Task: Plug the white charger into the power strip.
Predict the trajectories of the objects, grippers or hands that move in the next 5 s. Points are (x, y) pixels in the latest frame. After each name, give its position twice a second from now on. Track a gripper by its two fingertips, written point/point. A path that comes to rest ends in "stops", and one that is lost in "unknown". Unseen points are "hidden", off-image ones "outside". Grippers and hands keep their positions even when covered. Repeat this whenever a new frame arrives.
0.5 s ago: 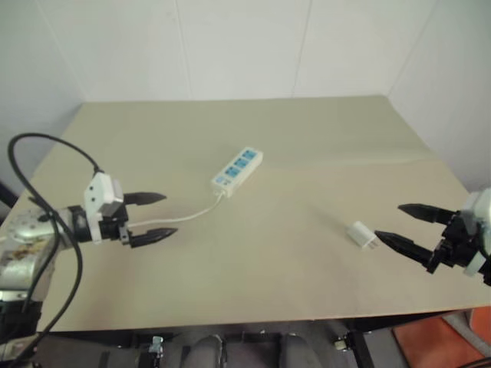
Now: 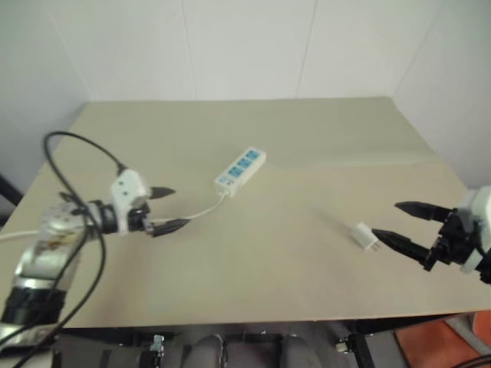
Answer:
white power strip with blue sockets: (239, 172) (239, 178) (239, 184) (239, 209) (239, 209) (242, 207) (246, 210) (249, 213) (275, 248) stops
left gripper: (176, 191)/(191, 220) (191, 201)/(201, 219) (206, 210)/(212, 218) (184, 236)/(189, 258) (219, 199)/(232, 225) (225, 201)/(236, 225) (226, 204)/(238, 228) (228, 207)/(240, 230) (250, 231)/(255, 261) stops
right gripper: (394, 205)/(371, 230) (384, 202)/(361, 227) (374, 198)/(352, 224) (369, 199)/(348, 225) (366, 199)/(345, 224) (364, 197)/(343, 222) (364, 194)/(344, 221) (365, 191)/(344, 219) (367, 192)/(348, 219) (352, 190)/(348, 187) (348, 226)/(345, 232)

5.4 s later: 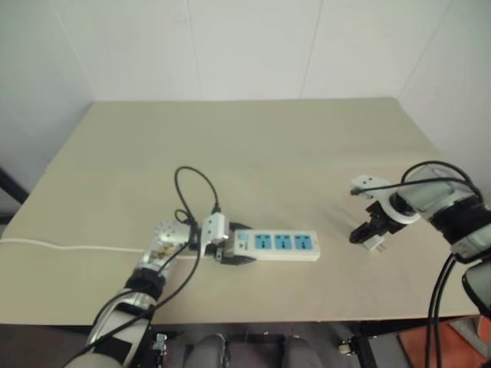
white charger: (371, 239) (371, 239) (327, 229) (283, 220) (255, 226) (254, 228) (254, 229) (257, 232) stops
left gripper: (252, 228)/(257, 259) (252, 228)/(256, 259) (250, 229)/(254, 259) (248, 229)/(253, 259) (246, 229)/(252, 259) (245, 229)/(250, 259) (245, 229)/(250, 259) (247, 230)/(252, 260) (247, 232)/(252, 261) (243, 233)/(248, 262) (232, 227)/(232, 259)
right gripper: (357, 232)/(350, 241) (363, 232)/(354, 241) (320, 221)/(311, 232) (276, 210)/(269, 222) (251, 215)/(244, 229) (249, 217)/(243, 232) (249, 218)/(243, 233) (252, 221)/(247, 236) (252, 222)/(248, 237) (262, 219)/(260, 248) (274, 221)/(271, 251)

